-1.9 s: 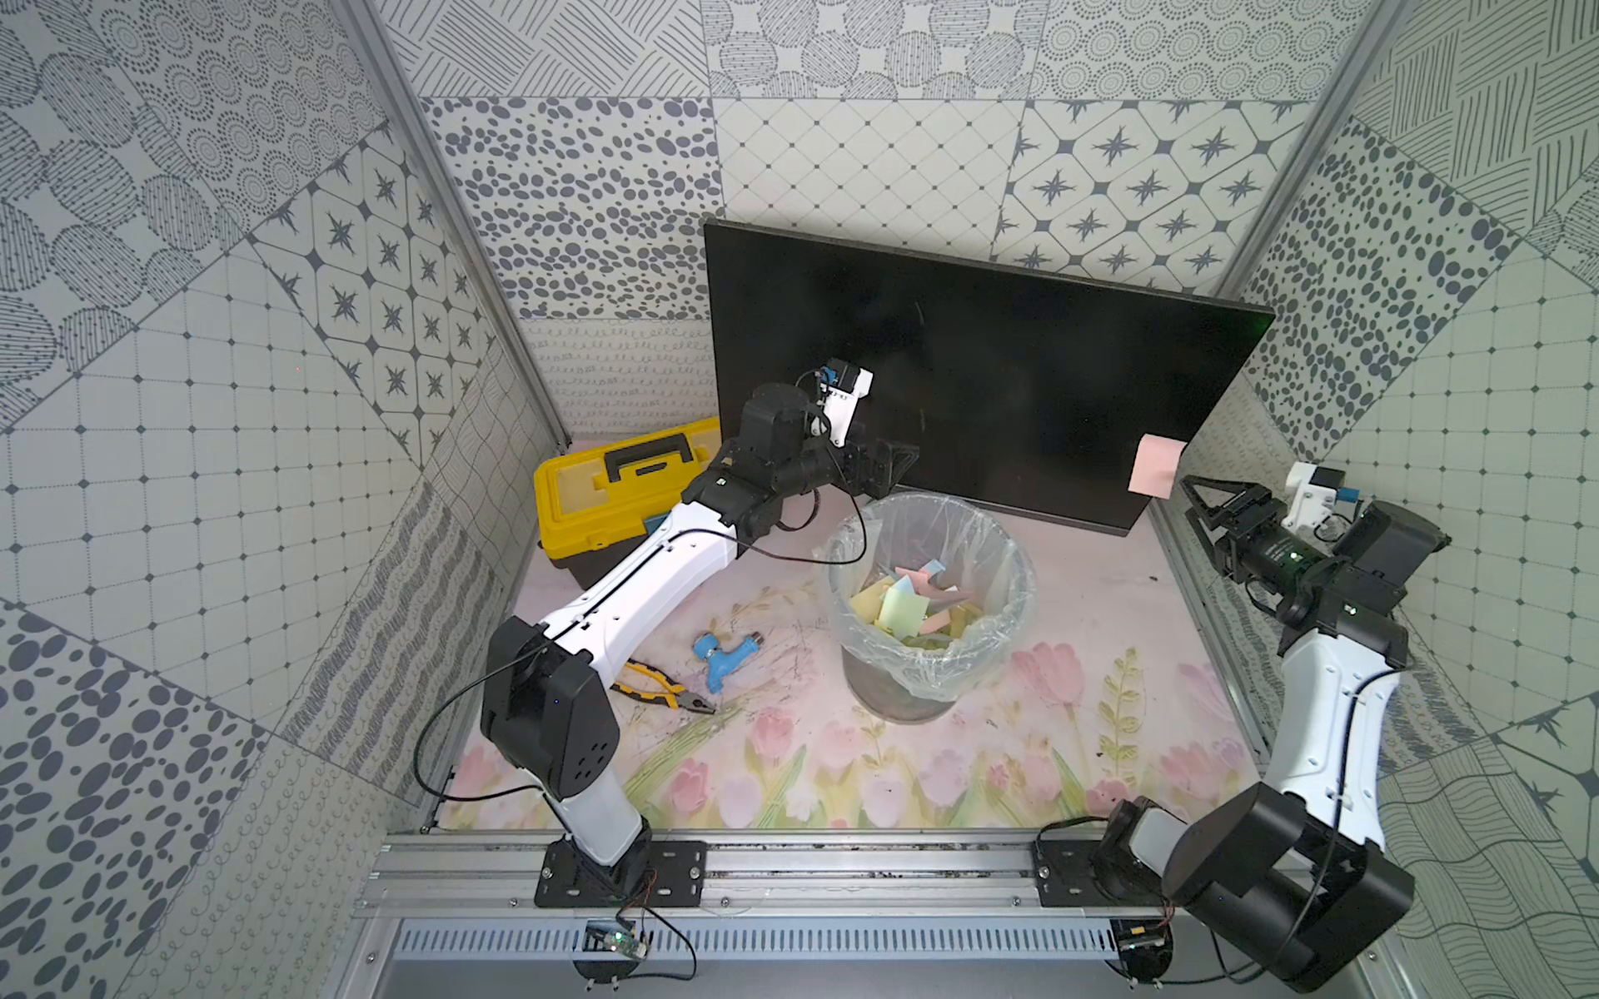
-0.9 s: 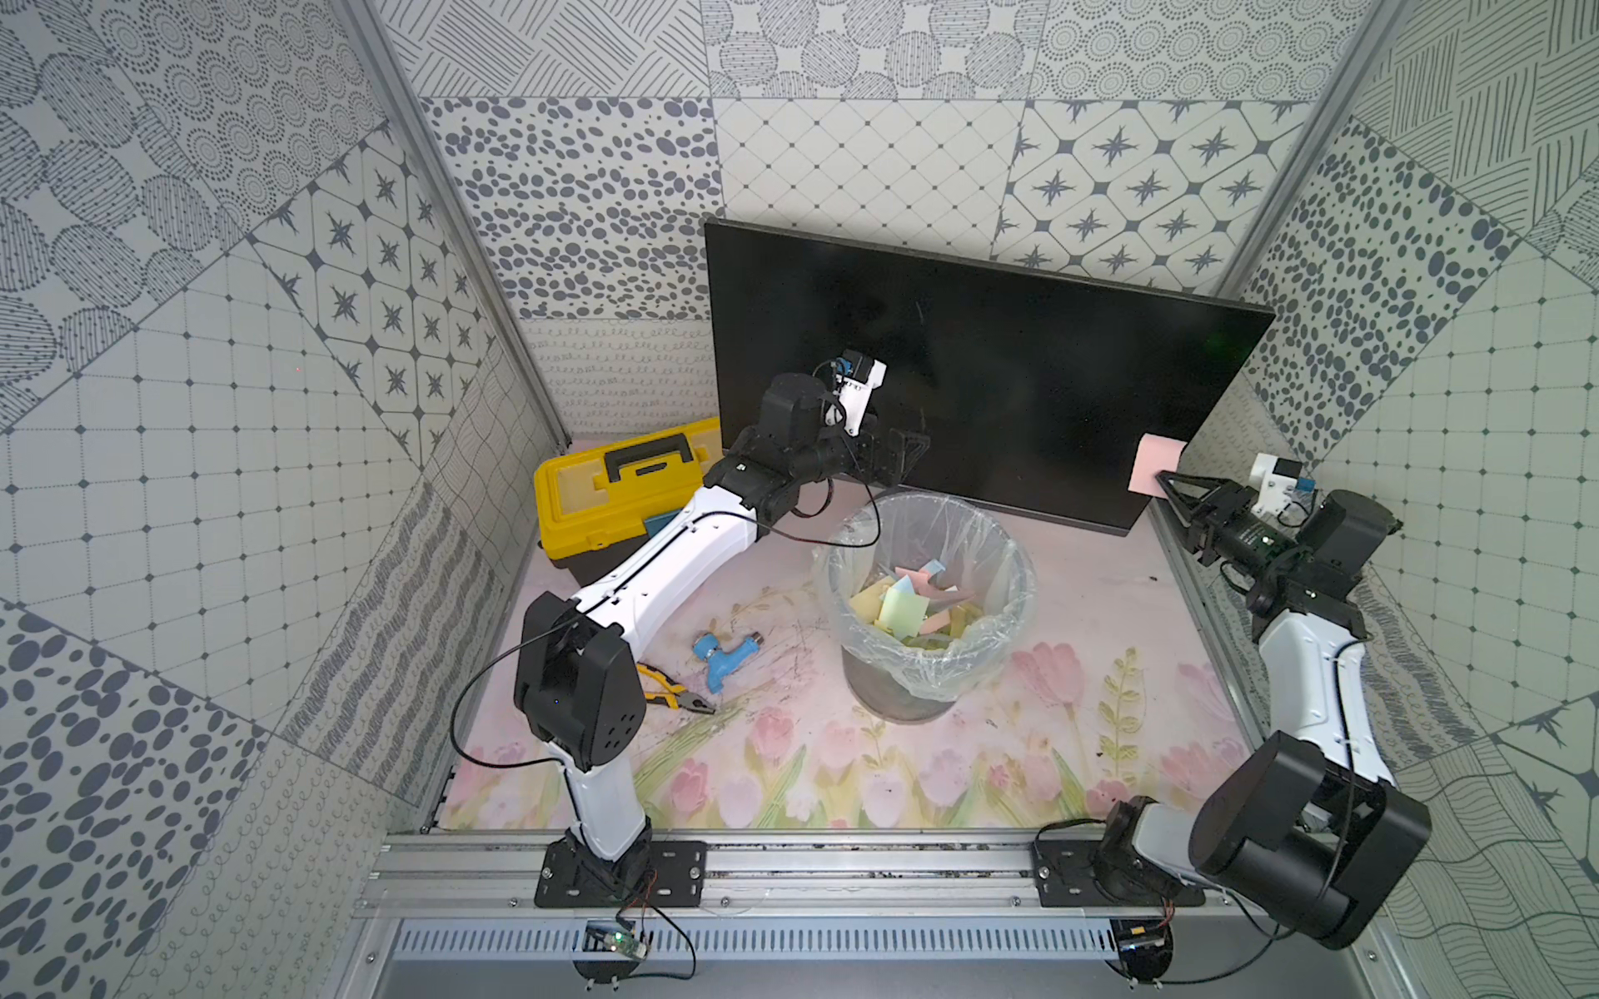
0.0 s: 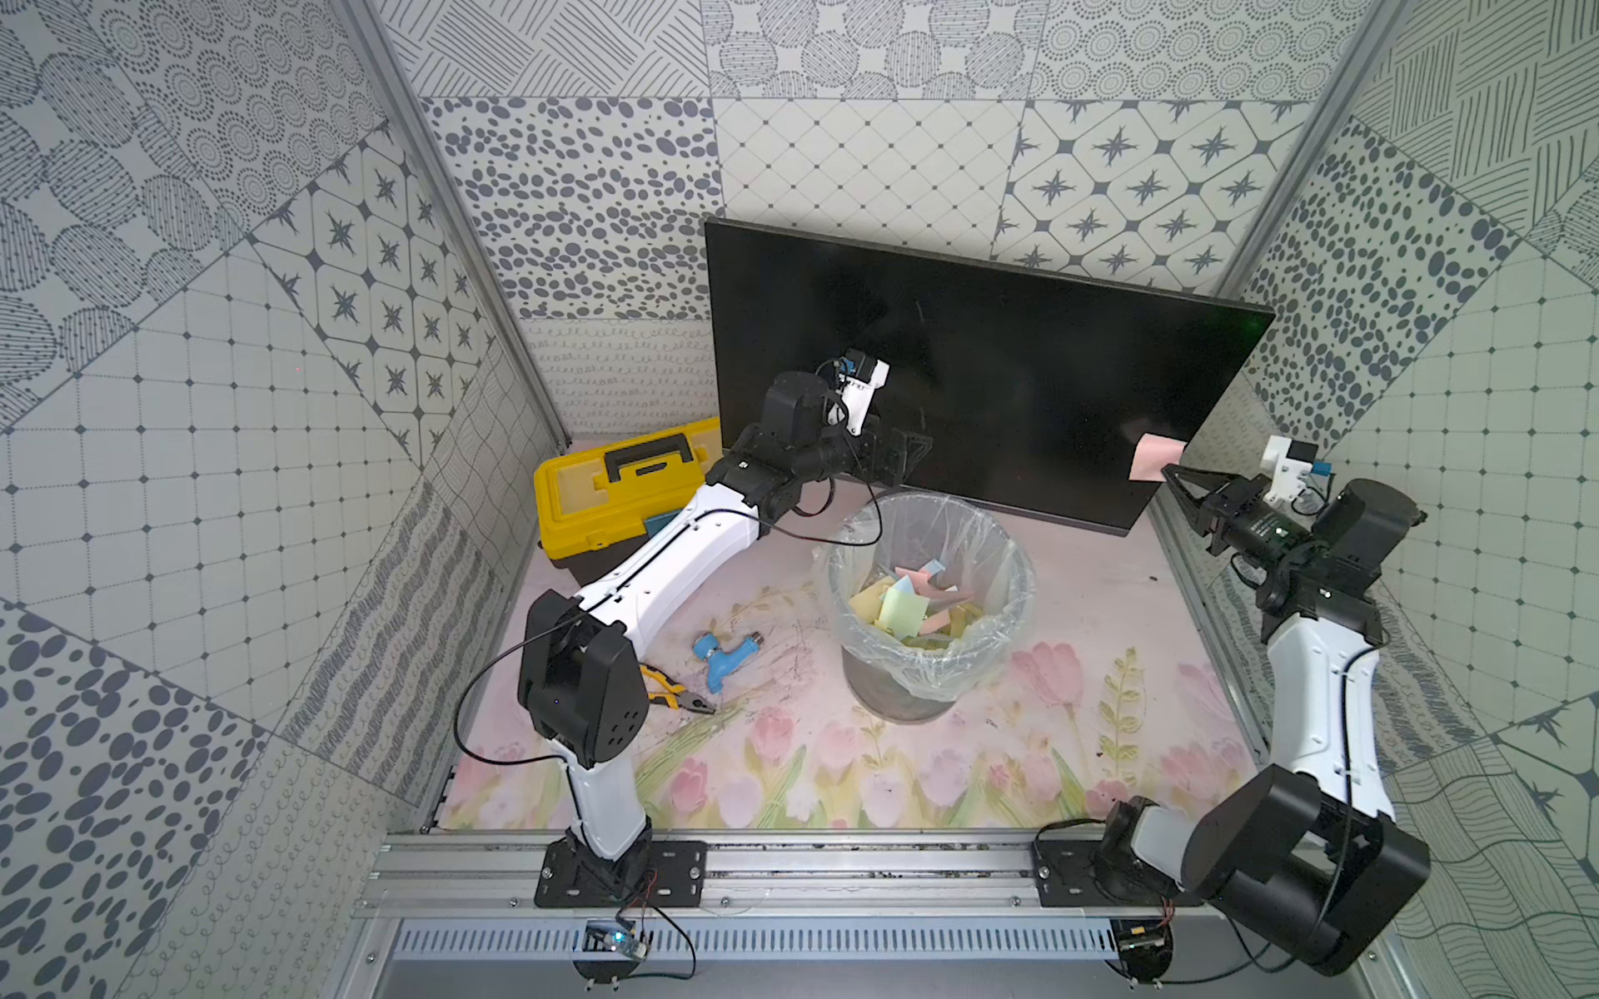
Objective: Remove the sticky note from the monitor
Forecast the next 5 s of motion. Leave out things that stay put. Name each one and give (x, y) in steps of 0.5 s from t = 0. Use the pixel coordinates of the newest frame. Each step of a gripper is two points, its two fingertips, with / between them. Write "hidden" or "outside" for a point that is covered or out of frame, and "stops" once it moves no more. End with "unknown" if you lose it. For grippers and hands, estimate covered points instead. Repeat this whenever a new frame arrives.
pink sticky note: (1157, 457) (1146, 444) (1116, 438) (1055, 448) (1006, 467) (966, 516) (933, 558) (923, 568) stops
left gripper: (932, 440)/(907, 475) (932, 440)/(907, 475) (925, 440)/(903, 475) (901, 444)/(880, 481) (862, 479)/(842, 513) (851, 500)/(829, 532) (850, 518)/(826, 544) stops
right gripper: (1164, 467)/(1167, 475) (1158, 456)/(1160, 463) (1131, 450)/(1133, 460) (1073, 460)/(1075, 468) (1023, 476)/(1026, 483) (982, 521)/(984, 528) (946, 556)/(950, 564) (933, 564)/(940, 573) (923, 571)/(931, 579) (913, 574)/(925, 588) (916, 560)/(939, 589)

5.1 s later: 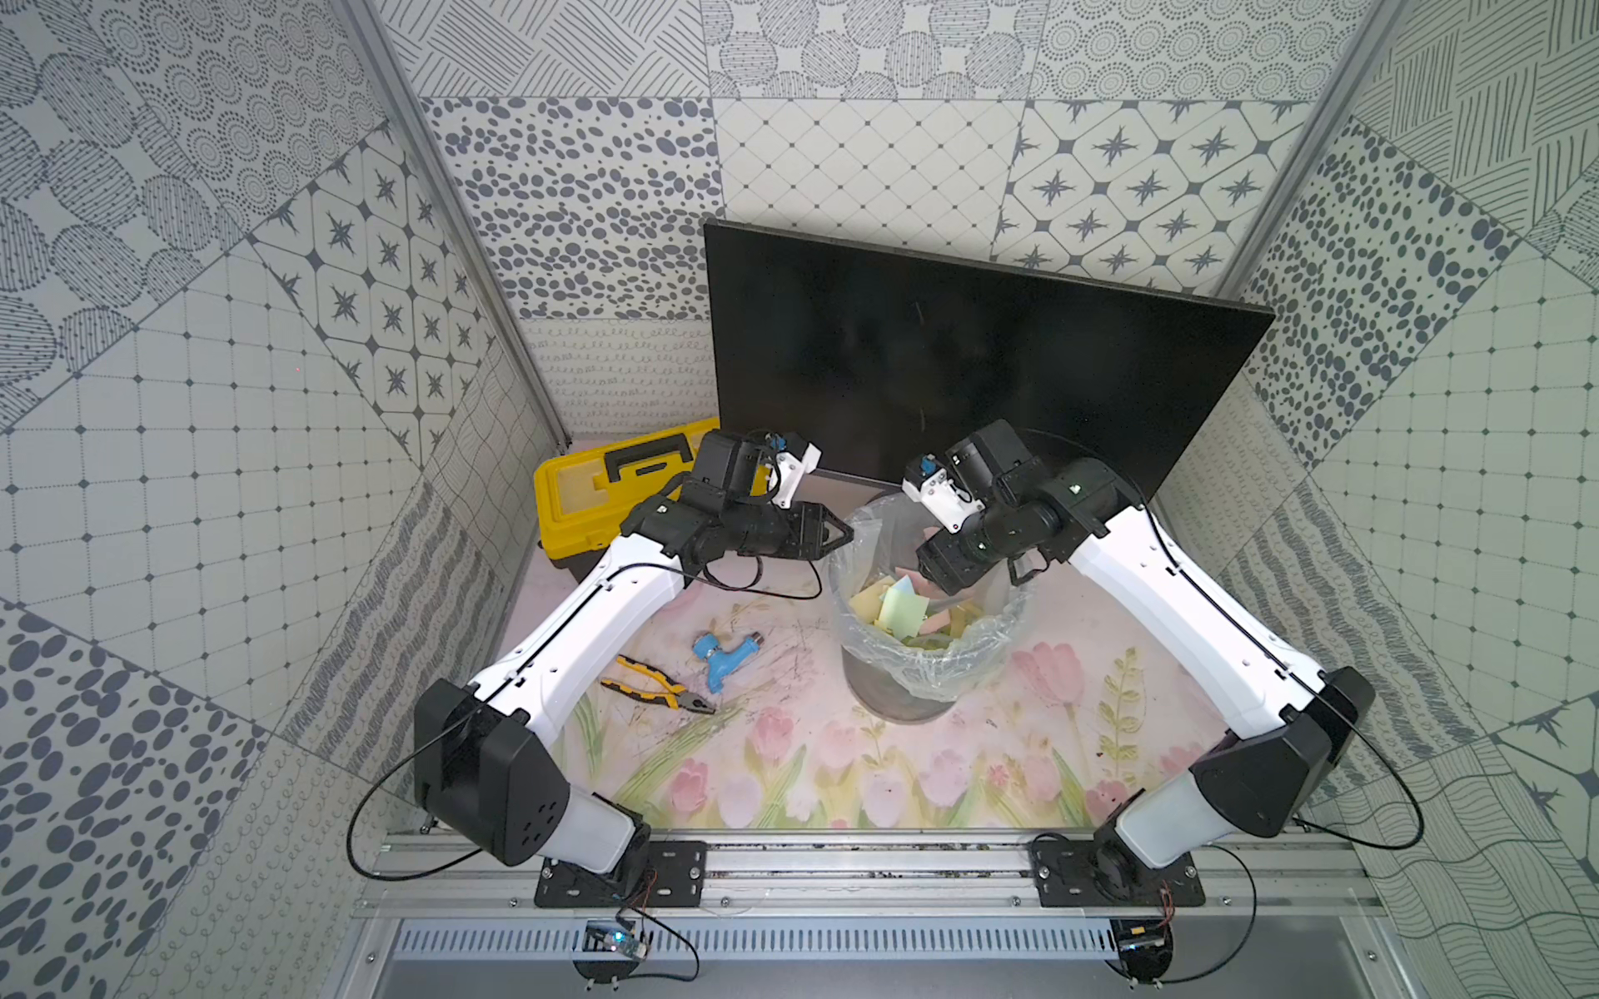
pink sticky note: (927, 579) (940, 572) (930, 580) (918, 580) (947, 549) (935, 570) (924, 574) hidden (920, 532) stops
left gripper: (855, 529)/(830, 549) (855, 528)/(830, 548) (855, 527)/(830, 547) (855, 527)/(830, 547) (855, 527)/(830, 547) (855, 527)/(830, 547) (853, 526)/(829, 547) (848, 519)/(823, 544) (827, 491)/(802, 528) (789, 453)/(770, 506) (756, 455)/(748, 507)
right gripper: (917, 557)/(942, 589) (928, 542)/(955, 580) (909, 564)/(945, 589) (892, 576)/(935, 594) (933, 527)/(963, 564) (906, 532)/(937, 574) (890, 547)/(921, 587) (887, 546)/(918, 582) (937, 505)/(967, 552) (1037, 485)/(1048, 546) (1082, 527)/(1072, 583)

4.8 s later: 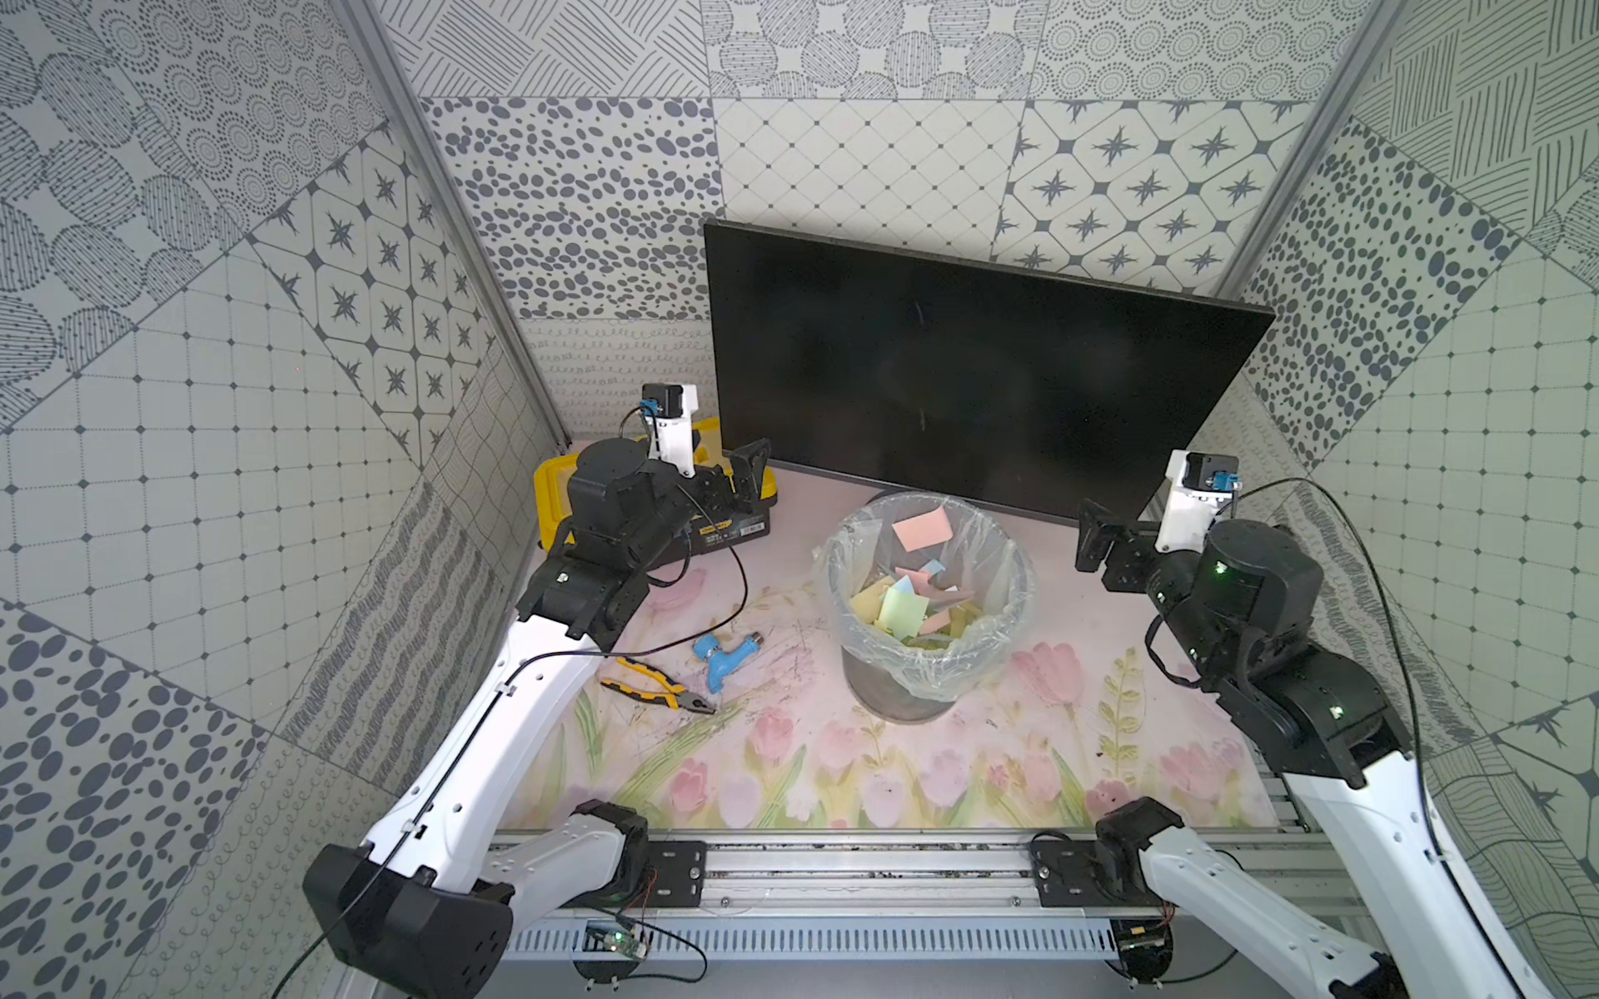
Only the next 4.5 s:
pink sticky note: (922, 529) (922, 529) (924, 536) (927, 558) (927, 572) stops
left gripper: (767, 442)/(755, 497) (739, 475)/(738, 523) (713, 516)/(720, 557) (687, 558)/(697, 592) (671, 573)/(683, 612) (680, 587)/(690, 627) (689, 588)/(697, 629) (697, 586)/(704, 628) (703, 584)/(711, 626) (709, 582)/(717, 624)
right gripper: (1087, 504)/(1079, 564) (1075, 562)/(1061, 610) (1063, 586)/(1047, 628) (1049, 582)/(1038, 624) stops

